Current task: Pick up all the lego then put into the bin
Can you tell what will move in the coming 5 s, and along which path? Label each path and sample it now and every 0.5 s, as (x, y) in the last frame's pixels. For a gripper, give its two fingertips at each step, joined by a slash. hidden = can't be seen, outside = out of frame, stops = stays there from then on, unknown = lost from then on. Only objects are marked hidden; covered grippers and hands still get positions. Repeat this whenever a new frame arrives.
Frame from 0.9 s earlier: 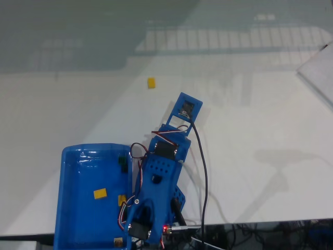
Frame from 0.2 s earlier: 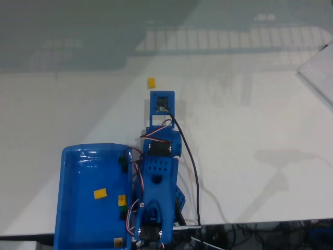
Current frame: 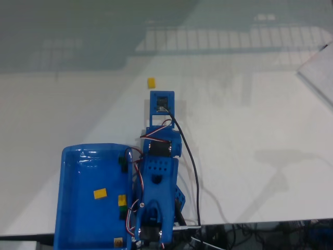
yellow lego brick: (151, 83) (151, 83) (151, 83) (151, 83) hidden hidden hidden hidden hidden (106, 77) (81, 142)
gripper: (168, 134)/(168, 134) (168, 134)/(168, 134) (167, 134)/(167, 134) (165, 105)/(146, 106) (151, 66)/(132, 66) (156, 75)/(138, 75) (161, 79)/(147, 79) (161, 82)/(156, 82) (159, 80)/(156, 80) (120, 64)/(116, 64) (79, 138)/(75, 141)

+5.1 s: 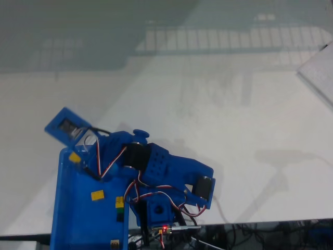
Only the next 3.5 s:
yellow lego brick: (75, 158) (85, 181) (94, 182) (102, 183) stops
yellow lego brick: (97, 195) (97, 195) (97, 198) (96, 201) stops
gripper: (80, 152)/(77, 155) (91, 177)/(89, 181) (94, 178)/(82, 201) (91, 122)/(69, 136) (153, 92)/(152, 92) (164, 108)/(164, 108) (166, 134)/(166, 134) (166, 135)/(166, 135)

